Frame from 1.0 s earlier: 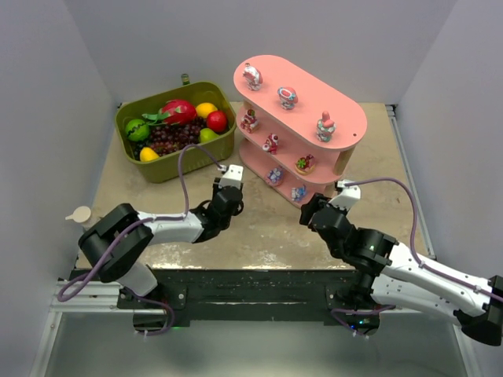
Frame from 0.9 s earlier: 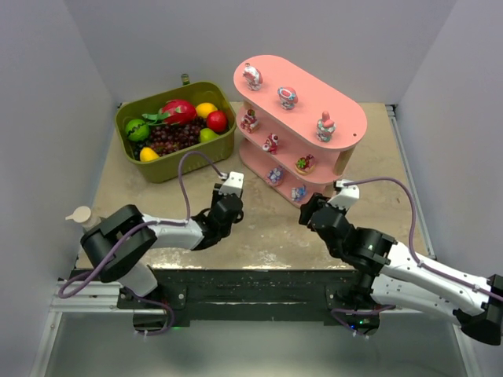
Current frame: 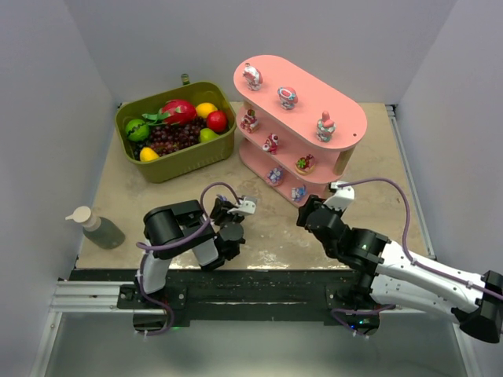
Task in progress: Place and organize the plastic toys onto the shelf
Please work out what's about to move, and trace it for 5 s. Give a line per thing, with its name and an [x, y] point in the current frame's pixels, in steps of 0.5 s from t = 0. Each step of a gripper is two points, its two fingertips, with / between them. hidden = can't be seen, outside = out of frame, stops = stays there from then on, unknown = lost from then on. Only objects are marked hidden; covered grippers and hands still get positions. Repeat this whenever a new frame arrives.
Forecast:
small purple toy figurine: [220, 205] hidden hidden [220, 205] [221, 205] [222, 201] [228, 187] [245, 163] hidden hidden hidden
robot's left gripper: [219, 197]/[229, 200] [213, 194]/[231, 196] [208, 197]/[233, 199] [205, 205]/[226, 210] [216, 206]/[227, 211] [218, 203]/[227, 206] [224, 187]/[233, 190] [244, 164]/[253, 166] [249, 160]/[258, 163] [249, 159]/[258, 160] [246, 157]/[255, 158]

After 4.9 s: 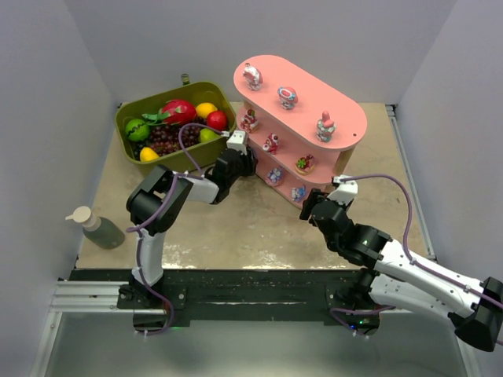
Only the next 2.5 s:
robot's left gripper: [247, 158]/[256, 160] [243, 156]/[258, 158] [239, 160]/[258, 162] [223, 167]/[247, 169] [198, 189]/[222, 190] [185, 207]/[208, 208]
robot's right gripper: [305, 201]/[325, 205] [305, 201]/[326, 205] [305, 201]/[326, 205] [308, 202]/[329, 206] [312, 208]/[334, 212] [332, 204]/[353, 209]

